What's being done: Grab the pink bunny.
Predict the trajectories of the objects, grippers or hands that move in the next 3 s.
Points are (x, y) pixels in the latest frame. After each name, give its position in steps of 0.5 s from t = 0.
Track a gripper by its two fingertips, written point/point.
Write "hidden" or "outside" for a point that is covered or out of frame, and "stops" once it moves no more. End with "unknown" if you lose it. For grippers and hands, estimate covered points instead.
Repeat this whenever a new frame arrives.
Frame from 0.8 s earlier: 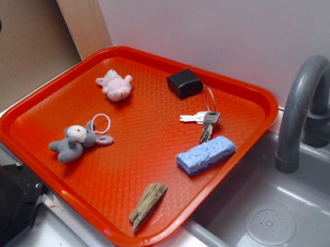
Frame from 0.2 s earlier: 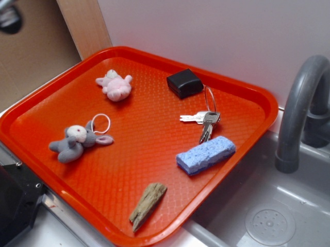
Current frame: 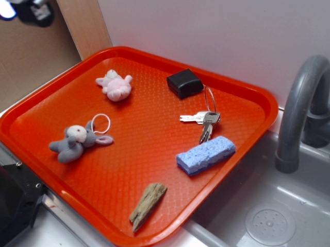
pink plush bunny: (115, 86) (115, 86) (115, 86) (112, 86) (110, 86) (103, 68) (92, 44)
robot's right gripper: (11, 16)/(39, 21) (42, 21)/(81, 18) (85, 54)/(121, 48) (106, 82)/(139, 81) (106, 93)/(128, 94) (98, 73)/(116, 83) (84, 50)/(94, 65)

